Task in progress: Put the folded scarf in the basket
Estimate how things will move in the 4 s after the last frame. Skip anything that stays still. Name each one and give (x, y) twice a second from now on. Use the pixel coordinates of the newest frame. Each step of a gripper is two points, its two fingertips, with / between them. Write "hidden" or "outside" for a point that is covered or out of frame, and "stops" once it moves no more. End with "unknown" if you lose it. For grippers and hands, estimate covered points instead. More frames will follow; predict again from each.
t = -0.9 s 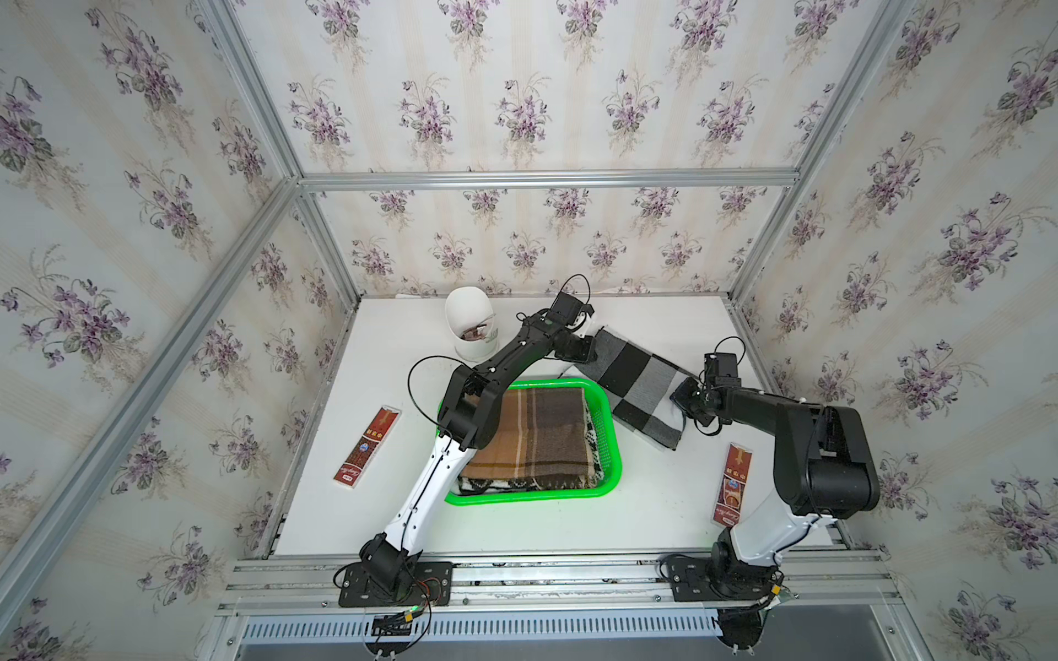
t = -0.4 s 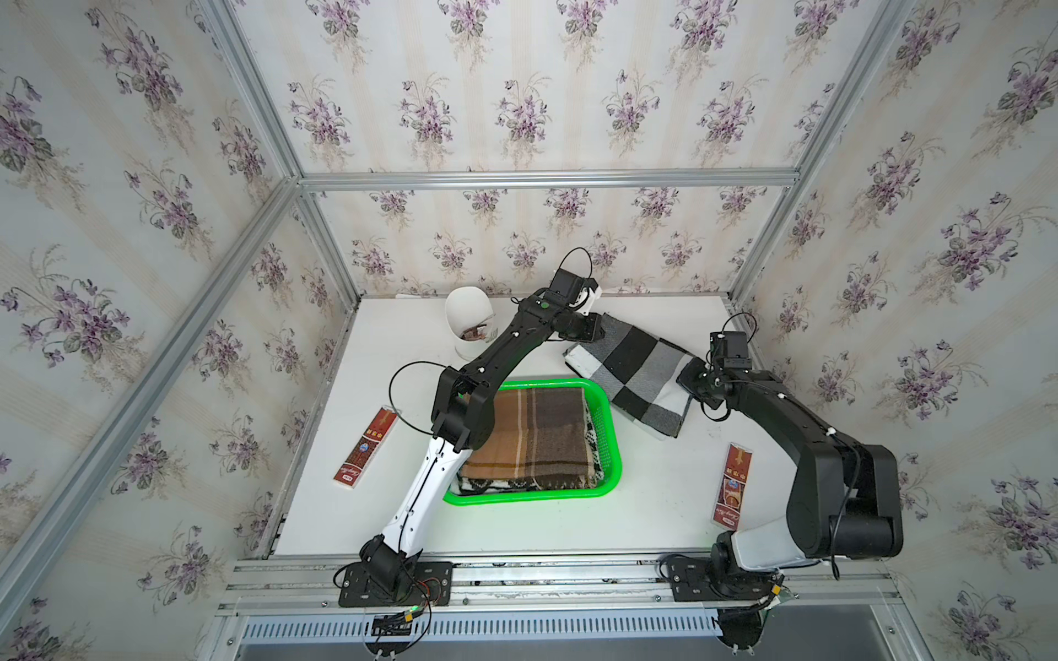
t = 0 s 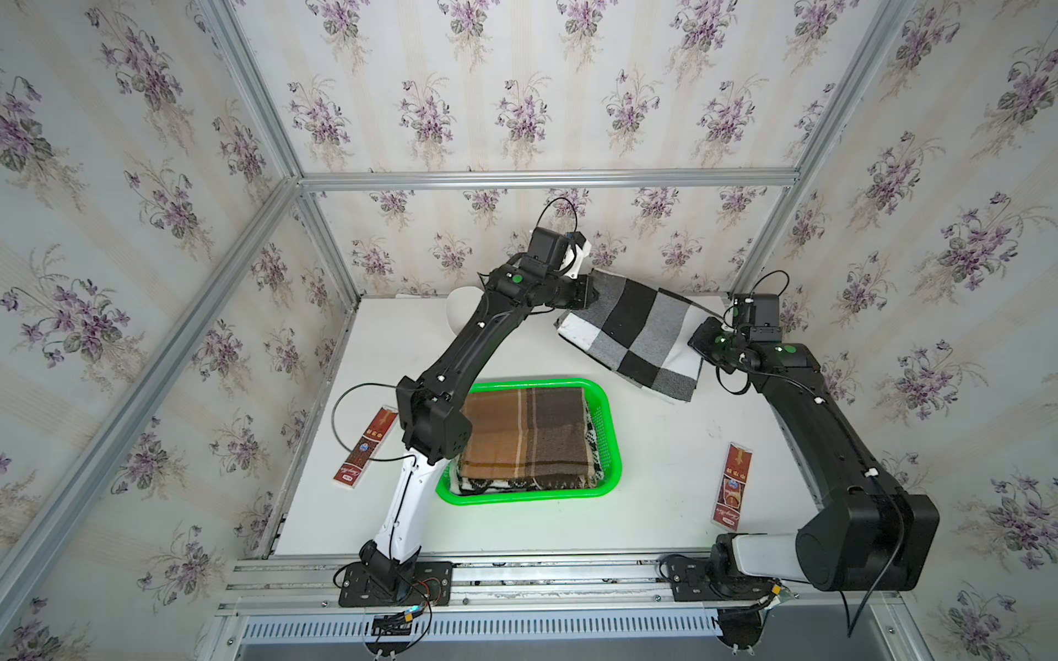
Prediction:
black, white and grey checked scarf: (636, 335) (567, 382) (530, 425) (526, 432) stops
robot's left gripper: (594, 295)/(597, 296) (518, 358)/(522, 358) (475, 409)/(479, 408) (468, 421)/(472, 421) (462, 431)/(474, 430) (424, 400)/(471, 391) (367, 407)/(410, 388) (386, 395)/(426, 391) (393, 389)/(433, 387)
robot's right gripper: (693, 337)/(695, 339) (615, 358)/(617, 359) (573, 400)/(576, 400) (575, 408)/(577, 409) (582, 417)/(584, 417) (582, 371)/(622, 384) (670, 360)/(713, 376) (677, 380)/(718, 390) (683, 380)/(724, 389)

